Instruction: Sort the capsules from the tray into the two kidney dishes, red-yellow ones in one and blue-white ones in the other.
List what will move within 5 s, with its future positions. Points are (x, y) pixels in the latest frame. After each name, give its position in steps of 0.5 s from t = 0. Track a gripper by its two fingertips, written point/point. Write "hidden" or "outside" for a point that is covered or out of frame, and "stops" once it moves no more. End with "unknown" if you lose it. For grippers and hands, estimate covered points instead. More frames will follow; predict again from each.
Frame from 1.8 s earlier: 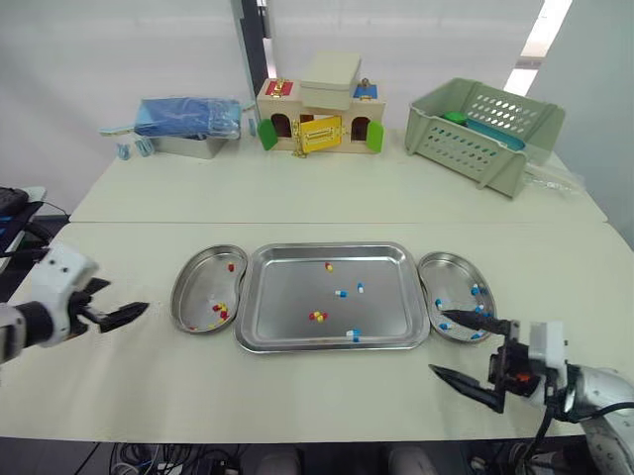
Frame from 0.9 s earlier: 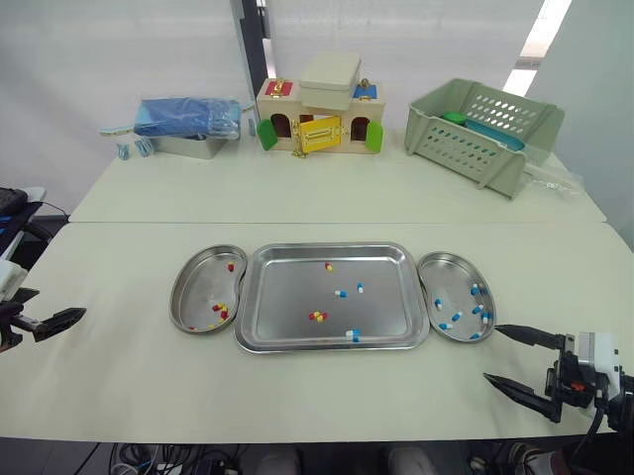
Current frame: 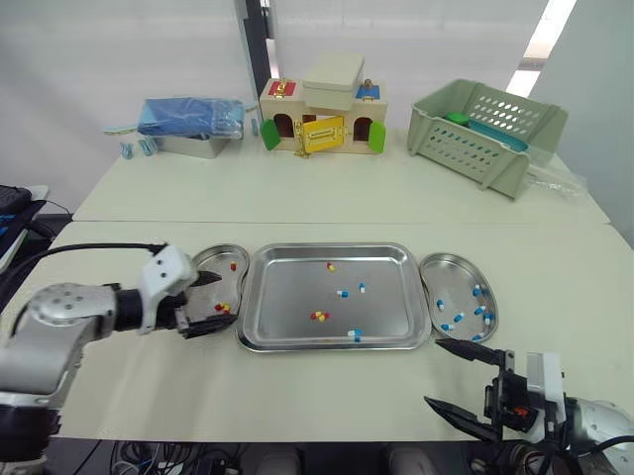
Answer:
red-yellow capsule: (315, 316) (315, 316) (315, 316) (315, 316) (315, 315) (315, 313) (313, 311) (283, 298) (225, 288) (201, 299) (199, 317)
left gripper: (222, 277)/(239, 317) (300, 279)/(309, 320) (307, 288)/(315, 321) (312, 295)/(320, 322) (313, 298)/(320, 320) (315, 304)/(318, 317) (314, 306)/(316, 315) (285, 295)/(287, 302) (226, 285)/(229, 292) (198, 283)/(209, 294) (189, 280)/(213, 300)
right gripper: (434, 340)/(423, 397) (430, 344)/(415, 397) (428, 341)/(412, 392) (427, 337)/(409, 387) (427, 334)/(408, 384) (426, 332)/(406, 381) (424, 330)/(405, 379) (414, 337)/(400, 393) (402, 345)/(395, 407) (399, 343)/(392, 405) (406, 338)/(397, 396)

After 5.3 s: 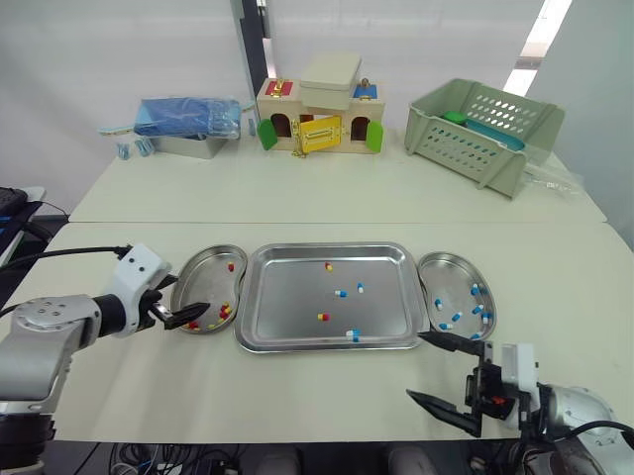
red-yellow capsule: (324, 317) (324, 317) (324, 317) (324, 317) (324, 317) (324, 317) (324, 317) (324, 317) (322, 313) (318, 307) (292, 306)
left gripper: (179, 278)/(211, 304) (52, 295)/(98, 316) (39, 297)/(87, 317) (41, 296)/(88, 317) (159, 284)/(188, 318) (271, 285)/(283, 327) (319, 292)/(324, 328) (325, 299)/(329, 329) (323, 302)/(325, 323) (317, 302)/(319, 312) (286, 298)/(292, 305)
right gripper: (416, 333)/(405, 390) (487, 331)/(472, 373) (523, 340)/(508, 379) (532, 344)/(517, 383) (471, 341)/(459, 391) (441, 339)/(424, 388) (432, 339)/(411, 385) (432, 338)/(408, 382) (430, 336)/(406, 381) (426, 334)/(403, 382) (419, 333)/(401, 383)

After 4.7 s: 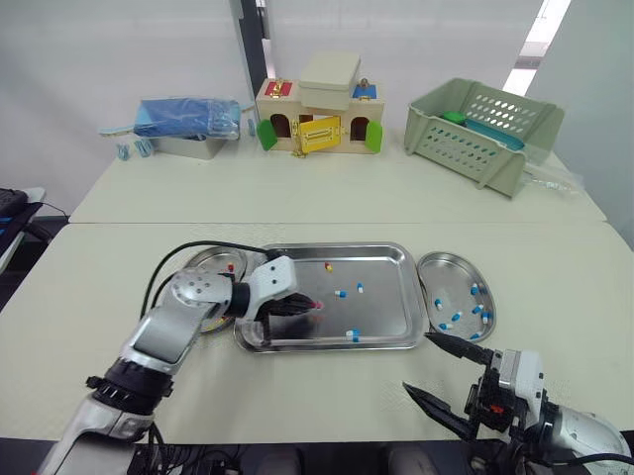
red-yellow capsule: (316, 305) (276, 306) (235, 307) (215, 309) (210, 311) (212, 311) (210, 311) (211, 311) (213, 311) hidden hidden
left gripper: (315, 302)/(317, 307) (267, 295)/(275, 303) (219, 288)/(233, 300) (170, 286)/(195, 305) (108, 290)/(147, 315) (41, 300)/(86, 321) (75, 291)/(117, 314) (163, 271)/(196, 298) (252, 251)/(275, 283) (302, 245)/(321, 276) (324, 249)/(341, 275)
right gripper: (424, 333)/(402, 382) (416, 332)/(400, 384) (407, 331)/(398, 386) (424, 328)/(415, 381) (462, 320)/(451, 368) (505, 312)/(491, 352) (500, 317)/(485, 356) (474, 324)/(456, 364) (447, 330)/(426, 373) (435, 333)/(412, 376) (434, 333)/(409, 374)

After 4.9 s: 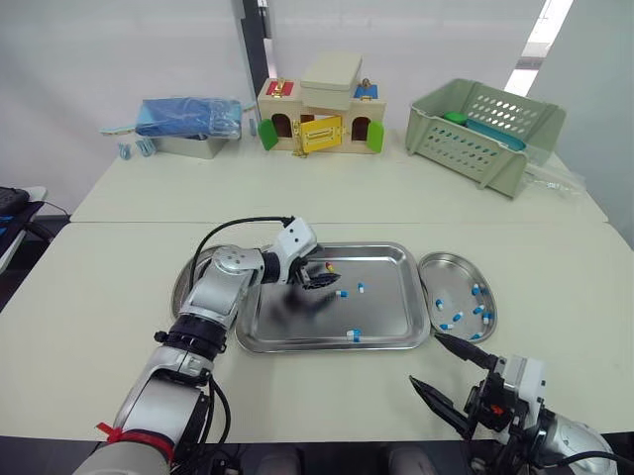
red-yellow capsule: (329, 266) (330, 267) (330, 270) (322, 269) (263, 278) (226, 288) hidden (219, 307) stops
left gripper: (324, 247)/(341, 275) (327, 257)/(339, 276) (329, 265)/(336, 275) (322, 265)/(327, 273) (261, 275)/(265, 283) (220, 282)/(232, 291) (199, 277)/(229, 298) (124, 287)/(164, 310) (59, 300)/(106, 319) (103, 301)/(147, 327) (157, 312)/(197, 346)
right gripper: (434, 333)/(409, 375) (432, 329)/(406, 371) (429, 324)/(402, 366) (422, 330)/(398, 376) (407, 347)/(394, 406) (403, 338)/(394, 397) (406, 333)/(398, 389) (472, 296)/(458, 336) (518, 284)/(501, 313) (529, 278)/(511, 306) (520, 271)/(505, 302)

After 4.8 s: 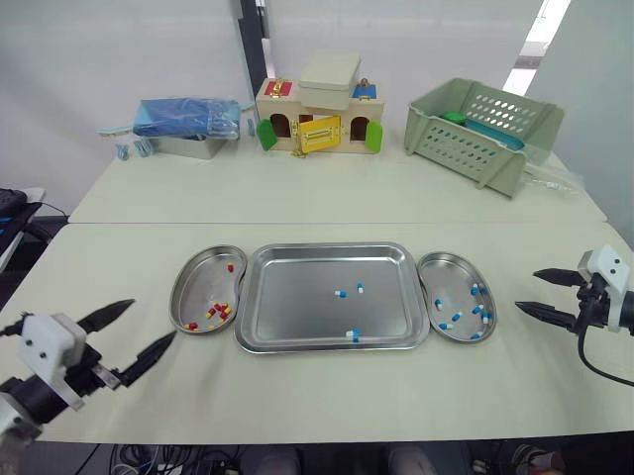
blue-white capsule: (341, 293) (341, 293) (341, 293) (341, 293) (341, 293) (339, 294) (336, 296) (403, 290) (458, 301) (476, 313) (475, 317)
left gripper: (136, 300)/(177, 331) (181, 326)/(219, 365) (227, 353)/(260, 399) (232, 355)/(264, 403) (229, 356)/(263, 403) (229, 357)/(262, 405) (229, 359)/(261, 406) (249, 354)/(275, 410) (269, 350)/(288, 413) (275, 348)/(293, 412) (234, 331)/(261, 384)
right gripper: (532, 274)/(514, 303) (507, 267)/(494, 301) (482, 261)/(475, 298) (370, 269)/(359, 302) (340, 278)/(330, 302) (338, 285)/(331, 301) (336, 292)/(333, 300) (403, 287)/(400, 294) (458, 299)/(455, 305) (477, 297)/(469, 321) (494, 283)/(481, 317)

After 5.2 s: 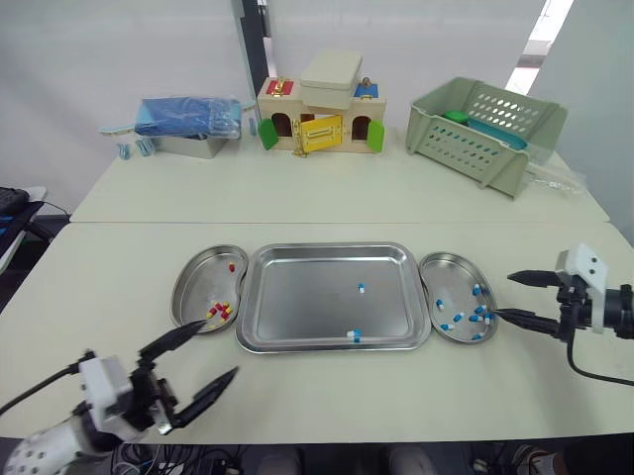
blue-white capsule: (353, 333) (353, 333) (353, 333) (353, 333) (353, 333) (353, 333) (369, 328) (409, 316) (450, 303) (461, 305) (465, 310)
left gripper: (207, 321)/(240, 366) (182, 332)/(216, 376) (157, 343)/(192, 385) (247, 351)/(273, 407) (254, 355)/(282, 413) (254, 355)/(282, 411) (259, 354)/(285, 412) (270, 355)/(291, 417) (280, 355)/(298, 422) (277, 353)/(295, 417) (271, 350)/(289, 411)
right gripper: (506, 277)/(491, 311) (519, 273)/(506, 306) (532, 269)/(520, 301) (412, 265)/(418, 312) (353, 306)/(353, 332) (350, 311)/(353, 335) (365, 312)/(369, 332) (407, 305)/(409, 319) (449, 298)/(448, 306) (465, 291)/(460, 310) (475, 284)/(466, 317)

